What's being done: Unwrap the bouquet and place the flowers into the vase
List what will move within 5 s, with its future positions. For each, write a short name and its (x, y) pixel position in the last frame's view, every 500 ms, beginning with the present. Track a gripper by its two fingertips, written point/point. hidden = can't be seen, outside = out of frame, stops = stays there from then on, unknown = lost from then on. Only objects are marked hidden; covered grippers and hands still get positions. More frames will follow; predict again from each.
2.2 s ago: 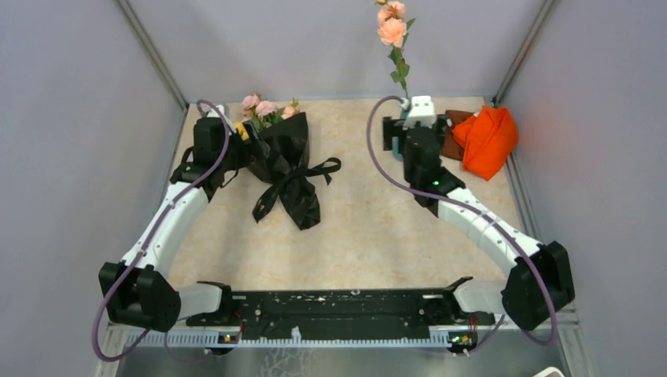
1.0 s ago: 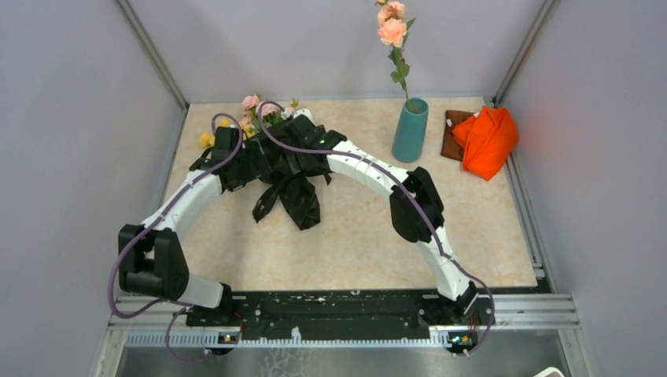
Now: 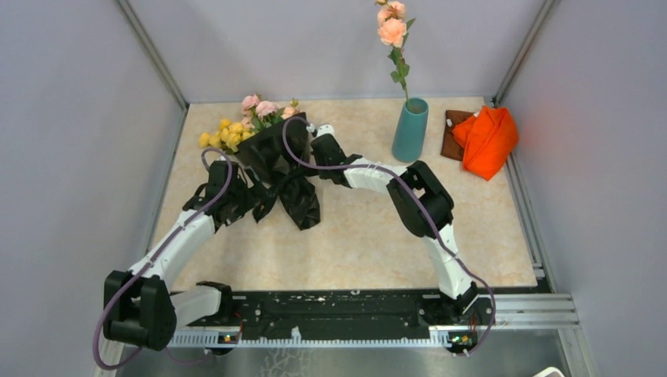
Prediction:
black ribbon: (293, 180) (294, 179) (296, 178) (296, 178) (297, 178) (309, 175) (325, 172) (328, 179) stops
left gripper: (267, 195)/(251, 171) (276, 187)/(259, 164) (284, 179)/(268, 156) (290, 167)/(276, 150) (296, 154)/(285, 144) (297, 155)/(287, 143) (298, 161)/(288, 144) (299, 161)/(289, 142) (302, 169)/(293, 150) (298, 193)/(290, 176) (287, 206)/(279, 192)
right gripper: (311, 171)/(321, 162) (314, 172)/(324, 164) (317, 173)/(327, 166) (317, 174)/(327, 167) (318, 175)/(326, 168) (355, 159)/(362, 153) (404, 138)/(410, 133) (404, 151)/(410, 147) (376, 176)/(383, 169) (347, 183)/(354, 170) (326, 184)/(332, 173)

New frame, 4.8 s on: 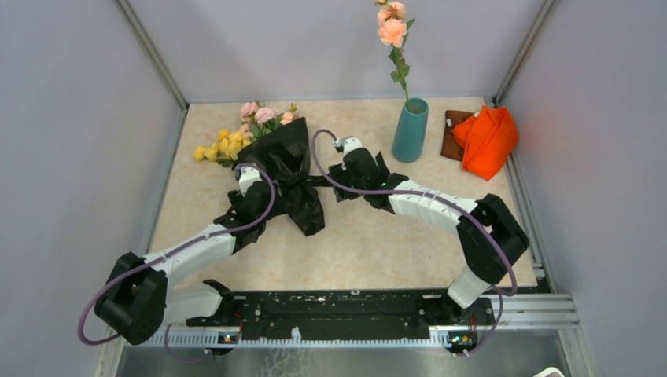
black wrapping paper: (282, 171) (285, 168) (291, 164) stops
black ribbon: (324, 182) (325, 182) (326, 181) (325, 181) (322, 181) (313, 178) (304, 176) (305, 182) (313, 185) stops
left gripper: (287, 206)/(277, 192) (291, 204)/(284, 191) (299, 199)/(293, 190) (298, 195)/(292, 188) (290, 189)/(284, 183) (258, 176)/(253, 168) (227, 162)/(222, 153) (241, 167)/(235, 156) (287, 167)/(278, 149) (293, 168)/(285, 151) (294, 169)/(289, 153)
right gripper: (331, 183)/(338, 172) (321, 183)/(328, 173) (320, 181)/(327, 171) (320, 180)/(327, 171) (320, 180)/(327, 171) (319, 181)/(327, 172) (319, 182)/(326, 173) (317, 179)/(324, 170) (312, 170)/(320, 160) (313, 179)/(322, 169) (315, 189)/(324, 179)

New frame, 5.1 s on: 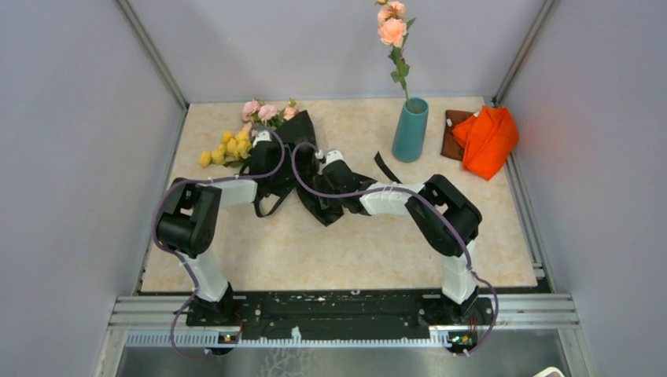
black wrapping paper: (295, 166) (302, 170) (310, 174) (316, 178) (316, 178) (320, 177) (328, 174) (332, 176) (333, 182) stops
black ribbon: (314, 185) (315, 186) (316, 188) (317, 188) (317, 188) (320, 188) (326, 187) (332, 188) (338, 191) stops
pink flowers: (268, 117) (287, 117) (306, 118) (322, 119) (322, 119) (323, 119) (324, 120) stops
yellow flowers: (228, 150) (244, 143) (261, 137) (274, 131) (274, 131) (275, 134) (277, 138) (281, 139) (280, 142) stops
left gripper: (295, 170)/(290, 154) (293, 174)/(287, 159) (291, 179)/(285, 164) (289, 183)/(281, 168) (285, 188)/(272, 168) (288, 188)/(274, 168) (296, 185)/(284, 168) (298, 177)/(289, 163) (302, 174)/(297, 160) (315, 177)/(311, 162) (320, 176)/(314, 159)
right gripper: (316, 192)/(324, 181) (313, 184)/(323, 174) (311, 176)/(323, 167) (308, 171)/(321, 163) (302, 178)/(314, 169) (305, 180)/(316, 171) (313, 178)/(325, 169) (318, 181)/(329, 173) (320, 190)/(331, 182) (322, 193)/(332, 184) (331, 192)/(339, 184)

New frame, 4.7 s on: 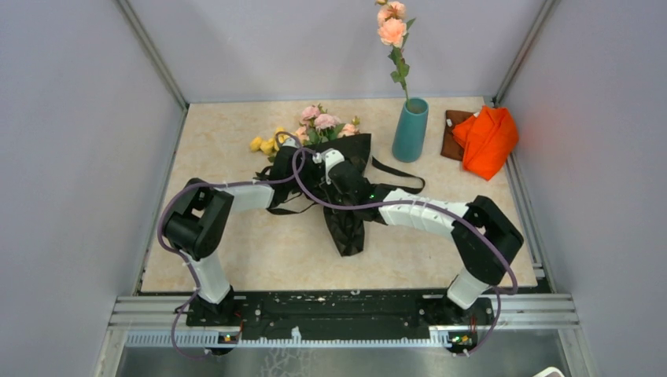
black ribbon: (340, 192) (344, 192) (354, 194) (369, 185) (403, 174) (399, 196) (389, 209) (386, 208) (386, 206) (386, 203) (391, 201)
left gripper: (319, 176)/(314, 160) (321, 176)/(315, 158) (324, 176)/(316, 156) (324, 176)/(316, 156) (321, 179)/(314, 159) (318, 182)/(312, 161) (314, 185)/(310, 164) (313, 187)/(308, 166) (311, 189)/(306, 169) stops
right gripper: (324, 193)/(333, 184) (337, 192)/(344, 184) (368, 186)/(374, 179) (398, 150)/(403, 143) (453, 127)/(458, 120) (437, 146)/(443, 140) (396, 174)/(405, 168) (349, 194)/(360, 186) (332, 199)/(343, 192) (327, 200)/(337, 194) (349, 186)/(357, 180)

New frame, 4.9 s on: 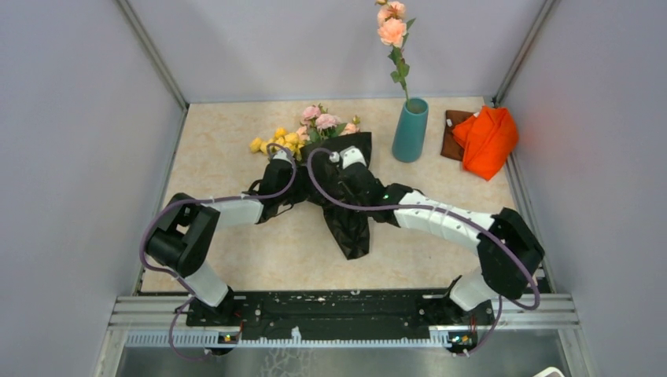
black wrapping paper: (338, 184) (338, 184) (338, 184) (338, 184) (324, 187) (310, 188) (305, 188) stops
black ribbon: (388, 201) (413, 198) (419, 205) stops
yellow flowers: (276, 144) (276, 144) (276, 144) (276, 144) (272, 139) (268, 135) stops
left gripper: (308, 192)/(303, 172) (308, 192)/(303, 172) (307, 181)/(298, 161) (303, 193)/(292, 169) (298, 199)/(288, 174) (293, 204)/(286, 179) (296, 203)/(288, 179) (316, 199)/(307, 184) (331, 194)/(319, 188) (317, 189)/(305, 183) (299, 186)/(287, 180)
right gripper: (339, 190)/(347, 183) (413, 165)/(420, 161) (412, 172)/(426, 169) (373, 177)/(384, 168) (342, 172)/(353, 163) (316, 168)/(328, 158) (324, 164)/(334, 155) (349, 165)/(360, 157) (370, 172)/(383, 163) (372, 177)/(383, 166) (370, 181)/(380, 168)

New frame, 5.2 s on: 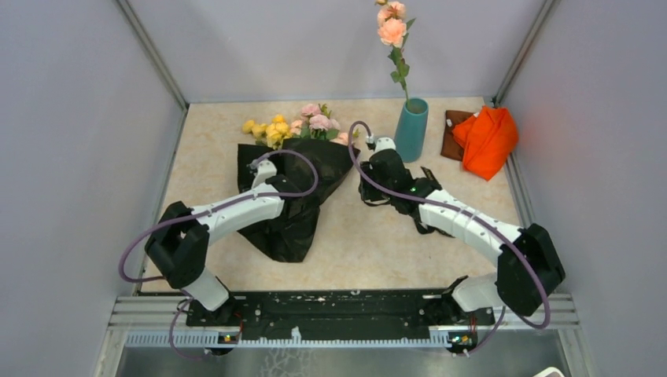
black wrapping paper: (291, 193) (285, 193) (298, 191) (299, 191) (300, 192) (300, 192) (299, 192) (290, 194) (275, 199) (271, 198) (268, 198)
left gripper: (278, 188)/(266, 181) (255, 187)/(243, 181) (266, 190)/(254, 181) (270, 191)/(258, 182) (275, 191)/(263, 183) (297, 189)/(286, 175) (319, 183)/(312, 163) (298, 187)/(291, 171) (281, 201)/(274, 185) (284, 190)/(277, 174) (288, 181)/(280, 165)
right gripper: (360, 182)/(367, 167) (347, 180)/(353, 162) (300, 158)/(311, 147) (284, 160)/(296, 150) (284, 161)/(295, 150) (313, 161)/(322, 148) (338, 163)/(346, 148) (349, 164)/(356, 146) (335, 170)/(342, 152) (316, 168)/(319, 149) (300, 167)/(299, 147)

